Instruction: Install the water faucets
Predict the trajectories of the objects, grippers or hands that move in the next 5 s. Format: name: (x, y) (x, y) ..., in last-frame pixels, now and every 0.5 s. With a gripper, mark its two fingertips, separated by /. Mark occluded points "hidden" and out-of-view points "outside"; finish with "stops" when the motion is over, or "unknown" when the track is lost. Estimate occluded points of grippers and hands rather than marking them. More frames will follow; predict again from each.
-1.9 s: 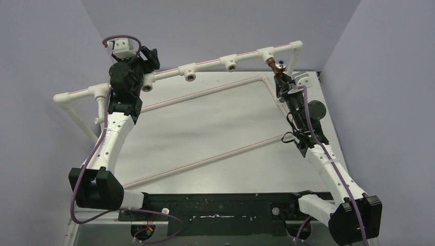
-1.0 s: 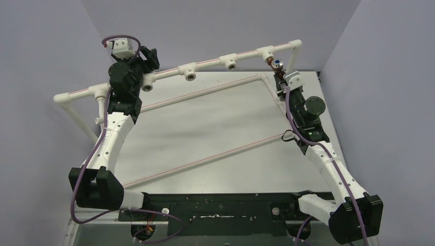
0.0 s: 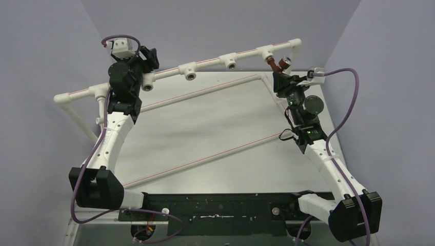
robot's right gripper: (276, 72)/(280, 72) (277, 71)/(279, 73) (277, 71)/(278, 74) (278, 70)/(277, 74) (279, 70)/(277, 74) (279, 70)/(277, 74) (280, 72)/(278, 76) (284, 71)/(280, 78) (288, 70)/(282, 82) (293, 74)/(298, 84) (280, 82)/(300, 78)

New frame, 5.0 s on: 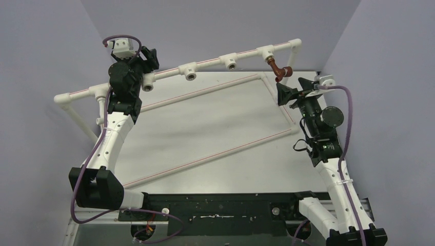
robot's right gripper: (279, 82)/(300, 77) (270, 86)/(290, 70) (274, 79)/(287, 66) (277, 70)/(282, 66) (275, 71)/(281, 67) (272, 71)/(278, 69) (272, 70)/(277, 71) (271, 68)/(273, 71) (273, 67)/(271, 71) (276, 65)/(272, 73) (277, 64)/(269, 77)

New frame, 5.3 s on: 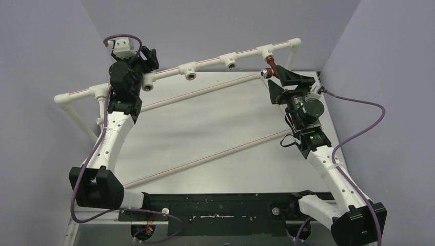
robot's right gripper: (277, 67)/(270, 80) (273, 73)/(274, 85) (272, 71)/(287, 72) (273, 80)/(295, 68) (269, 87)/(286, 71) (266, 81)/(281, 67) (271, 70)/(275, 67) (270, 69)/(277, 67) (273, 68)/(279, 69) (277, 67)/(277, 71) (277, 68)/(276, 72)

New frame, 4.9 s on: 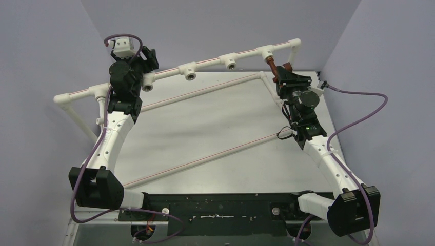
robot's right gripper: (277, 68)/(276, 72) (271, 67)/(269, 76) (274, 71)/(274, 82) (273, 75)/(282, 82) (273, 78)/(294, 73) (266, 84)/(287, 69) (266, 81)/(282, 66) (275, 70)/(279, 67) (272, 71)/(278, 68) (271, 69)/(277, 69) (270, 68)/(274, 70)

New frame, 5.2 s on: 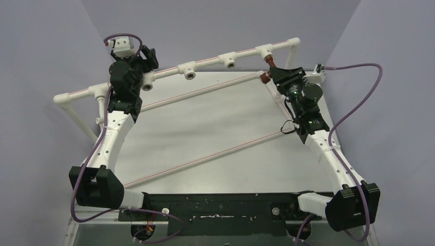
robot's right gripper: (270, 68)/(273, 71) (273, 68)/(272, 72) (273, 65)/(270, 74) (271, 66)/(273, 77) (269, 67)/(281, 72) (269, 81)/(291, 69) (275, 87)/(293, 72) (275, 81)/(288, 65) (273, 76)/(281, 62) (275, 72)/(279, 66) (273, 72)/(281, 68)

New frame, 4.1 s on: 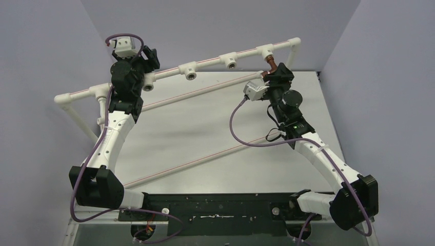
robot's right gripper: (273, 75)/(280, 63) (275, 72)/(279, 67) (272, 72)/(281, 68) (274, 69)/(279, 71) (274, 69)/(274, 72) (274, 70)/(273, 74) (278, 66)/(277, 78) (274, 72)/(282, 81) (274, 78)/(297, 74) (267, 80)/(290, 69) (268, 76)/(284, 68)

